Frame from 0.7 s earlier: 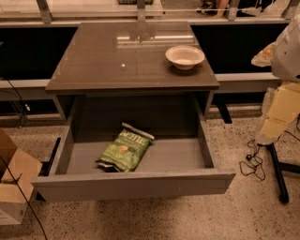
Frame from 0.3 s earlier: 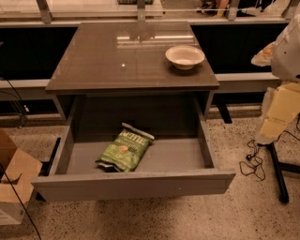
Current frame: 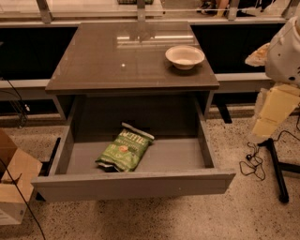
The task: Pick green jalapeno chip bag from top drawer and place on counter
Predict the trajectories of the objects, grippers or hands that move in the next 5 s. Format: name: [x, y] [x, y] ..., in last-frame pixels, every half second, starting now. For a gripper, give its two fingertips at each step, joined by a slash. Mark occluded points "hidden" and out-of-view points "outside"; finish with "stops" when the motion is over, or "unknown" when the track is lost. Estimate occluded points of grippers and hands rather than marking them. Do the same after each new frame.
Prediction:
robot gripper: [254, 141]/[247, 61] [228, 140]/[224, 67] [208, 141]/[206, 72] [191, 142]/[191, 78] [173, 143]/[176, 84] [156, 148]/[160, 95] [143, 153]/[147, 104] [134, 158]/[139, 112] [131, 161]/[138, 119] [130, 163]/[137, 126] [127, 166]/[134, 130]

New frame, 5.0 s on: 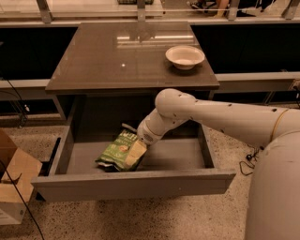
green jalapeno chip bag: [124, 149] [119, 153] [115, 155] [113, 150] [114, 133] [118, 94] [116, 75] [109, 66] [103, 56] [104, 63] [105, 69]
robot gripper: [127, 166]/[134, 130] [124, 164]/[129, 140] [124, 158]/[126, 145] [124, 146]/[126, 141] [125, 127]/[127, 122] [130, 88]/[131, 81] [126, 69]/[127, 62] [119, 59]/[120, 53] [112, 50]/[112, 45] [110, 59]/[113, 50] [108, 67]/[113, 47]

